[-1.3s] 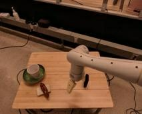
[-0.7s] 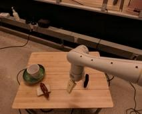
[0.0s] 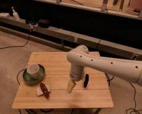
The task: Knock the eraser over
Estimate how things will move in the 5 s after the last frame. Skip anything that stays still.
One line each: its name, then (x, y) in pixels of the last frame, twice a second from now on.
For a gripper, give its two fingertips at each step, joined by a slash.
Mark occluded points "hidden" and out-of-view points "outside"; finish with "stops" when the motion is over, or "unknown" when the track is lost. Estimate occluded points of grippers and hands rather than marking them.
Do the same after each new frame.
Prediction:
robot's right gripper: (83, 83)/(71, 94) (83, 83)/(71, 94) (83, 82)/(71, 92) (84, 76)/(75, 85) (88, 74)/(85, 75) (97, 74)/(96, 75) (103, 78)/(102, 79) (102, 82)/(101, 82) (103, 82)/(102, 82) (102, 83)/(102, 83) (99, 81)/(99, 82)

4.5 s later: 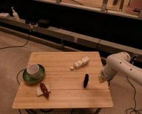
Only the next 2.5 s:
black eraser: (86, 81) (86, 81) (86, 81) (86, 81) (85, 82) (77, 87)
robot's right gripper: (102, 83)/(102, 83) (99, 81)/(99, 82) (99, 80)/(99, 80) (96, 80)/(95, 80) (93, 81)/(92, 82) (83, 80)/(82, 80)

